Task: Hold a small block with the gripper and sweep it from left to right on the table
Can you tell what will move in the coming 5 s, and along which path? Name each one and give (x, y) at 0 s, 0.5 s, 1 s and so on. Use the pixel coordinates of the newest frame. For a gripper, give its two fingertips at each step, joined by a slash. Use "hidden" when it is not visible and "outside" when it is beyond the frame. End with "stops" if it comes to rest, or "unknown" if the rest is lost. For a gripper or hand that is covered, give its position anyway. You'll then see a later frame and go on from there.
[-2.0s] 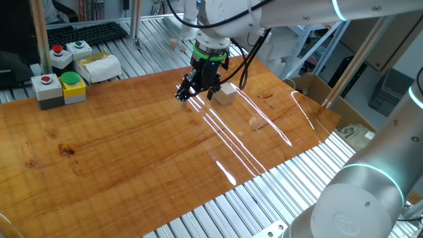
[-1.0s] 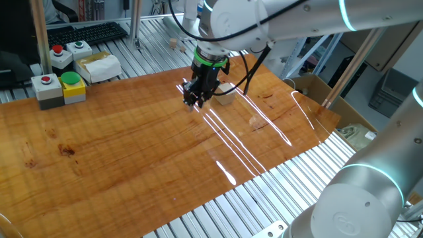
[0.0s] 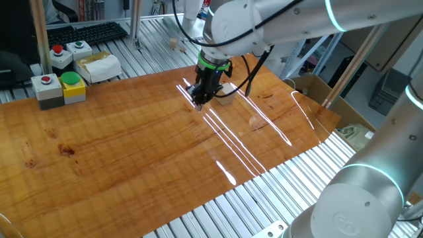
gripper: (198, 109)/(198, 109) (199, 106)/(199, 106) (203, 101)/(203, 101) (210, 98)/(210, 98) (216, 95)/(216, 95) stops

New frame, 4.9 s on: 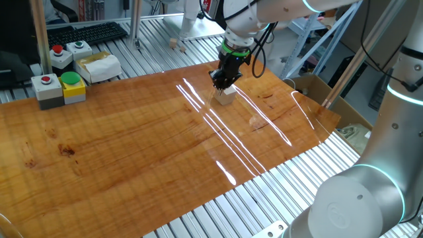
gripper: (218, 94)/(218, 94) (218, 94)/(218, 94) (223, 91)/(223, 91) (228, 88)/(228, 88) (224, 85)/(231, 82) (222, 85)/(231, 82) (219, 86)/(233, 81) (218, 87)/(232, 82) (218, 88)/(232, 84) stops

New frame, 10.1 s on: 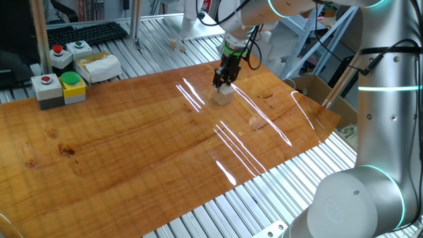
small wooden block: (223, 95) (216, 95) (211, 95) (205, 97) (197, 99) (191, 101) (184, 104) stops
gripper: (216, 91)/(225, 88) (210, 91)/(220, 88) (203, 92)/(214, 89) (196, 94)/(207, 91) (189, 96)/(201, 93) (182, 98)/(195, 96) (177, 101)/(190, 98) stops

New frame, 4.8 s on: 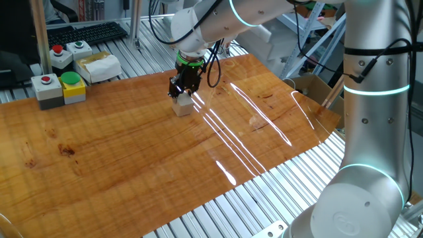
small wooden block: (183, 104) (184, 105) (184, 105) (182, 105) (177, 105) (172, 106) (162, 108) (154, 111) (148, 113) stops
gripper: (176, 102)/(188, 98) (176, 102)/(187, 97) (176, 102)/(188, 97) (176, 103)/(187, 98) (171, 103)/(183, 98) (164, 103)/(176, 99) (155, 105)/(168, 101) (145, 107)/(159, 103) (139, 111)/(153, 108) stops

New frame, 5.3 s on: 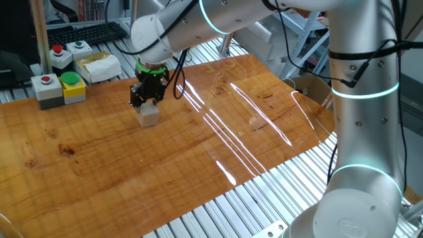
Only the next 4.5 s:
gripper: (139, 112)/(153, 108) (139, 111)/(152, 108) (136, 111)/(154, 107) (133, 111)/(158, 104) (135, 108)/(160, 102) (147, 104)/(170, 98) (161, 104)/(178, 98) (167, 106)/(182, 99) (171, 104)/(179, 101) (175, 102)/(175, 102)

